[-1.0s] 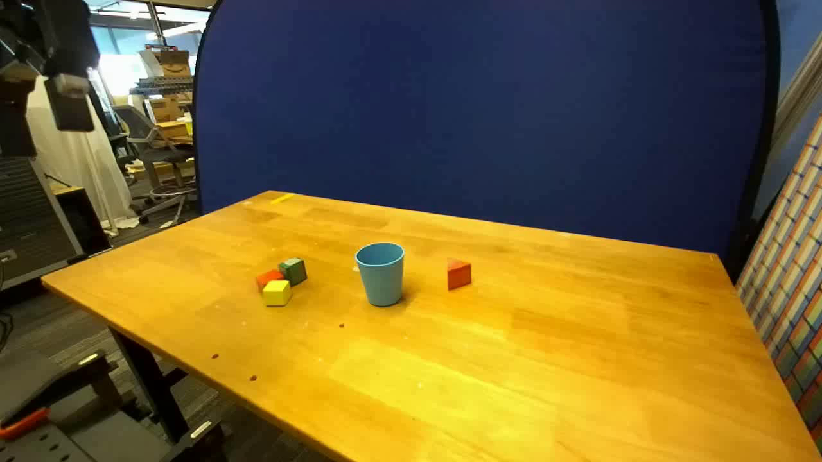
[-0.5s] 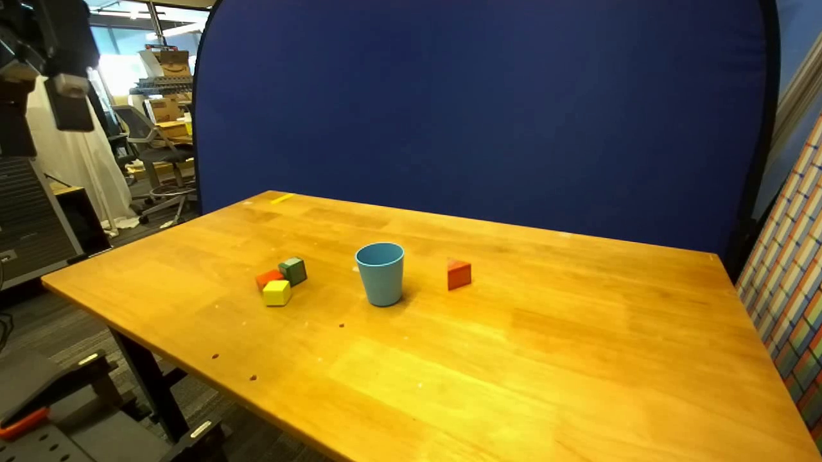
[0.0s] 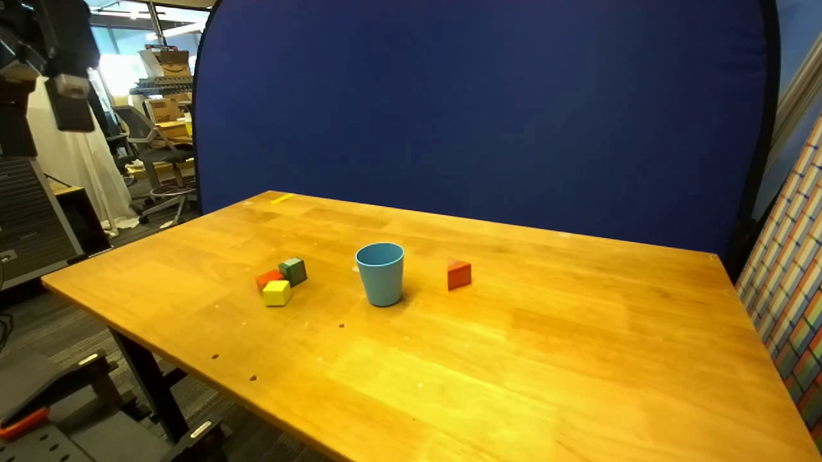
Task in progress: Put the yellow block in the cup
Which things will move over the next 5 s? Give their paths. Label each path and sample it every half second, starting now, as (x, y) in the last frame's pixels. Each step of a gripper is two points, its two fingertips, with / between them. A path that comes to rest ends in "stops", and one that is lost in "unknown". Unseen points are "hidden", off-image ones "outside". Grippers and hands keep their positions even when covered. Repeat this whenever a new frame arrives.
yellow block: (277, 293) (277, 293) (277, 293) (277, 293) (277, 293) (277, 293) (278, 293) (279, 292) (294, 268) (325, 237) (349, 226)
gripper: (78, 128)/(24, 154) (187, 183)/(133, 194) (237, 278)/(185, 275) (261, 325)/(210, 318) (288, 326)/(239, 323) (302, 307)/(255, 307) (299, 296)/(262, 298) (295, 296)/(275, 298) (308, 272)/(288, 274) (346, 232)/(328, 237) (378, 227)/(360, 233)

